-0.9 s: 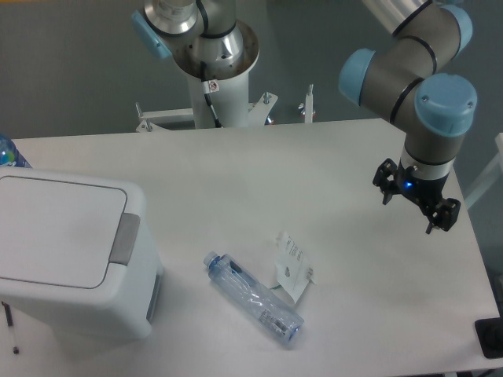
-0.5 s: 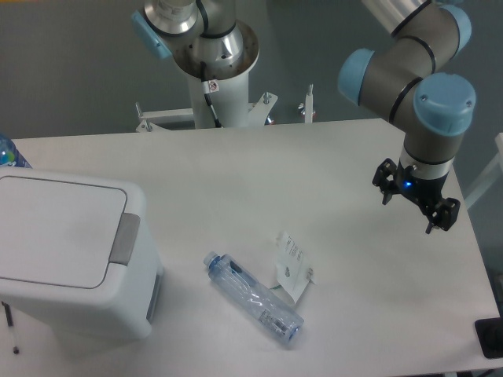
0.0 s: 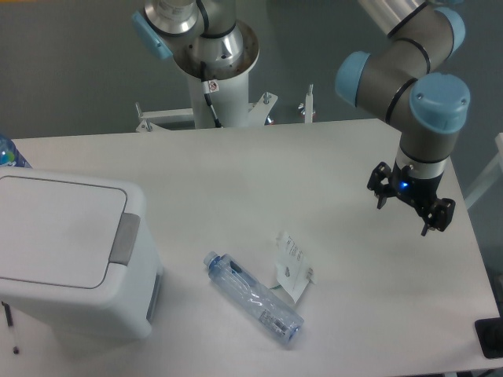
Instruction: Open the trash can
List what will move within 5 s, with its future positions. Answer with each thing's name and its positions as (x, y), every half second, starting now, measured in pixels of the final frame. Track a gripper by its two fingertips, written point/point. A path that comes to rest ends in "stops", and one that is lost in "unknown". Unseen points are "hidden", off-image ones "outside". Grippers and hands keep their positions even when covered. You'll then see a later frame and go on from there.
white trash can lid: (57, 231) (57, 231) (57, 231) (57, 231) (57, 231) (57, 231) (57, 231) (57, 231) (57, 231) (57, 231) (28, 206)
gripper: (425, 230)/(385, 204) (411, 238)/(365, 221) (382, 250)/(335, 239) (339, 270)/(291, 265) (284, 273)/(235, 266) (230, 265)/(177, 251) (187, 254)/(130, 235) (189, 259)/(134, 240) stops

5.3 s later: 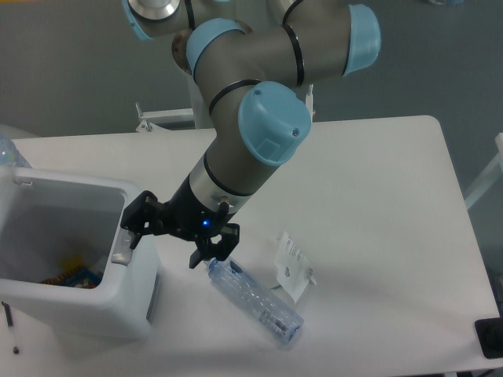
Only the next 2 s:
white trash can lid: (5, 185) (4, 200) stops
gripper: (191, 261)/(136, 243) (190, 260)/(135, 242) (245, 265)/(189, 249) (347, 247)/(295, 230) (412, 248)/(364, 227)

